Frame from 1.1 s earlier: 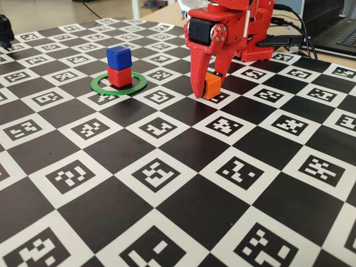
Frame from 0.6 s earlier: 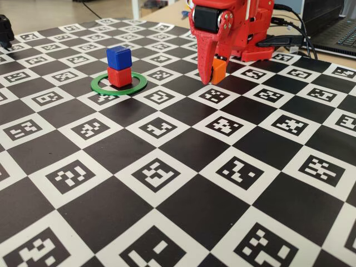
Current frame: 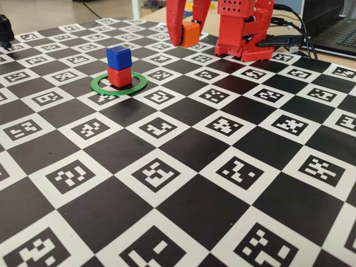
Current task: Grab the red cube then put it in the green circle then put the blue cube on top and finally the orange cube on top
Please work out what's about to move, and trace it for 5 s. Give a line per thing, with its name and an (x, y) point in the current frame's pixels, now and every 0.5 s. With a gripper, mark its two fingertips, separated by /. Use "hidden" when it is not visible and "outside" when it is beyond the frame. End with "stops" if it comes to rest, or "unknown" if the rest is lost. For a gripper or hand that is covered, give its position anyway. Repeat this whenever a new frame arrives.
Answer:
orange cube: (188, 34) (163, 2) (133, 3) (121, 16) (115, 23) (111, 27) (115, 33) (119, 39) stops
red robot gripper: (176, 46)/(196, 36) (150, 9)/(173, 4) (120, 11)/(142, 7) (107, 26)/(131, 22) (101, 32)/(125, 28) (98, 37)/(122, 33) (102, 43)/(126, 39) (107, 49)/(130, 45) (107, 50)/(130, 45) (85, 49)/(131, 47) (77, 45)/(131, 47)

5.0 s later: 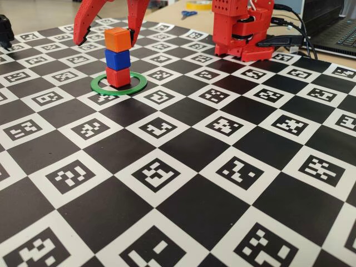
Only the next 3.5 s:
red robot gripper: (77, 45)/(131, 47) (84, 23)/(138, 30) (90, 5)/(144, 16) outside (186, 10)/(184, 9) (192, 43)/(189, 42) (197, 65)/(194, 65) (200, 67)/(197, 68)

